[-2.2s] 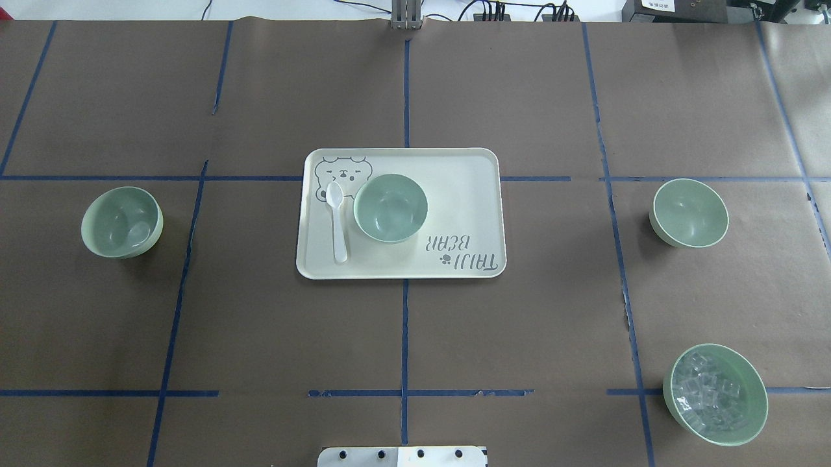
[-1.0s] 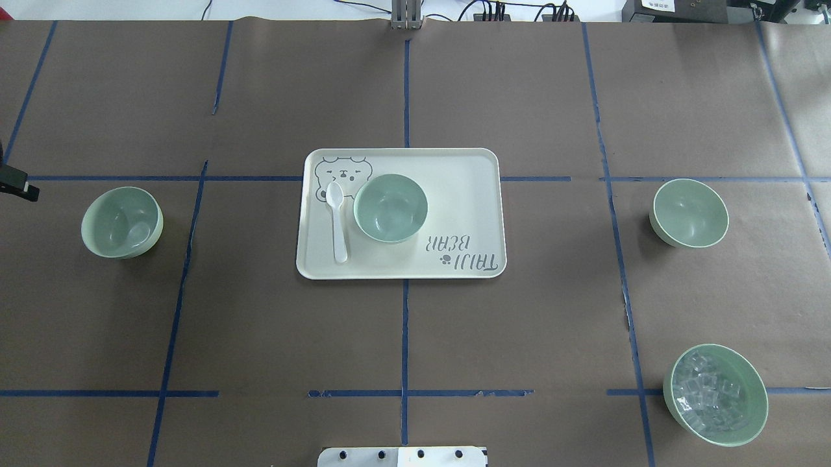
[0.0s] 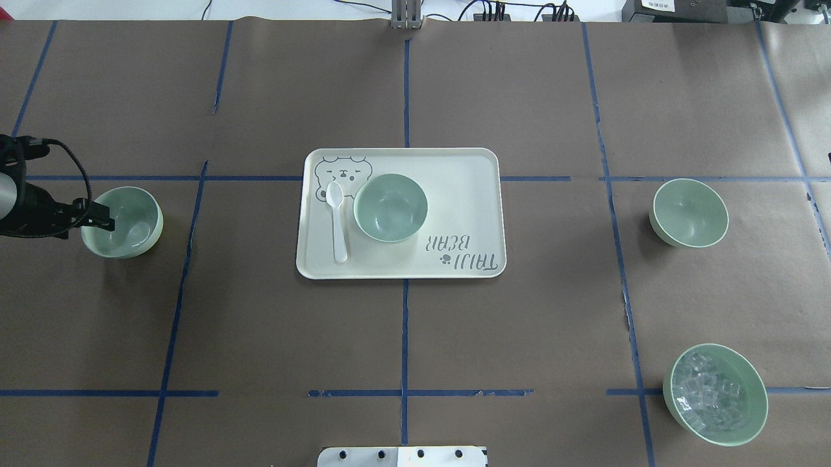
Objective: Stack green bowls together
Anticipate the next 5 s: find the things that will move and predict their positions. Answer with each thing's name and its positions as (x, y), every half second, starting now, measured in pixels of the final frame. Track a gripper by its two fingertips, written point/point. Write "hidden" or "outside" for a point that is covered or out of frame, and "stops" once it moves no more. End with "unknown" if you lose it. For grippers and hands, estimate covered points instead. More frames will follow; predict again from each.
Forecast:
empty green bowl: (122, 222) (123, 223) (127, 220) (165, 191) (202, 161) (252, 148) (299, 160) (328, 172) (358, 184) (384, 202) (388, 203)
empty green bowl: (689, 213) (689, 213) (689, 213) (689, 213) (689, 213) (689, 213) (689, 213) (684, 213) (677, 209) (688, 182) (692, 168)
robot's left gripper: (68, 233)/(113, 226) (86, 237)/(118, 232) (95, 236)/(101, 235) (96, 230)/(99, 230) (150, 187)/(153, 185) (220, 174)/(223, 172) (273, 191)/(276, 189) (295, 202)/(298, 200) (326, 214)/(329, 211) (354, 235)/(357, 233) (357, 233)/(359, 231)
robot's right gripper: (828, 162)/outside (795, 168)/outside (791, 172)/outside (786, 178)/outside (755, 192)/(801, 193) (725, 206)/(768, 208) (704, 219)/(748, 220) (690, 219)/(720, 220) (697, 216)/(700, 216) (710, 190)/(712, 190) (711, 178)/(713, 178)

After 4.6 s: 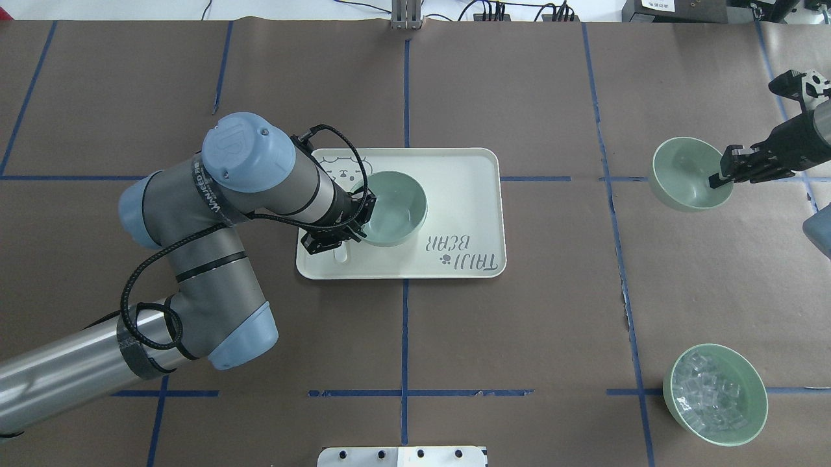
empty green bowl: (691, 174) (692, 165) (682, 157) (670, 148) (643, 139) (540, 138) (442, 156) (413, 177) (397, 186) (392, 191) (391, 197)
robot's left gripper: (358, 237)/(361, 235) (357, 230)/(359, 228) (358, 224)/(360, 222) (356, 219)/(364, 212) (321, 200)/(361, 168) (252, 174)/(303, 151) (168, 139)/(224, 127) (97, 117)/(156, 113) (43, 107)/(103, 109) (14, 105)/(75, 109) (8, 113)/(67, 117)
robot's right gripper: (711, 185)/(713, 185) (711, 176)/(713, 177) (710, 175)/(712, 175) (709, 174)/(712, 174) (660, 150)/(662, 151) (525, 154)/(528, 155) (462, 178)/(465, 178) (441, 191)/(444, 192) (433, 195)/(435, 196) (423, 192)/(426, 192) (403, 178)/(439, 186)

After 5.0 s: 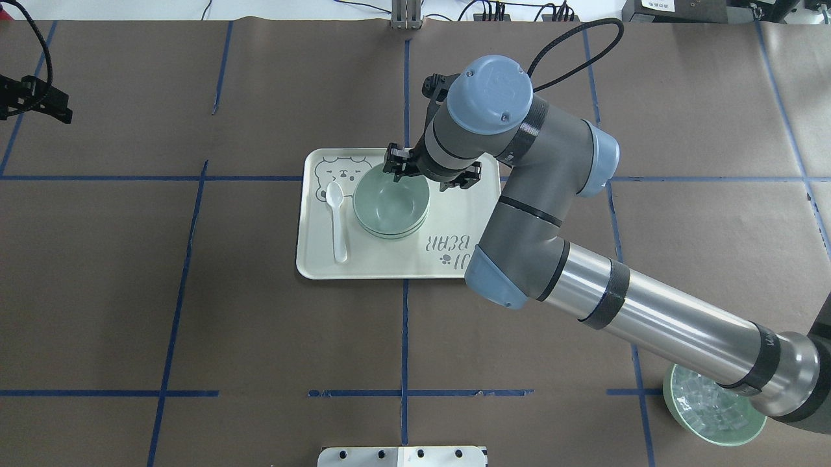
robot's left gripper: (8, 113)/(67, 117) outside/(50, 119) outside outside outside stops
robot's right gripper: (403, 177)/(442, 186) (455, 173)/(506, 177) (579, 169)/(633, 162) (758, 155)/(808, 142) outside outside outside outside outside stops

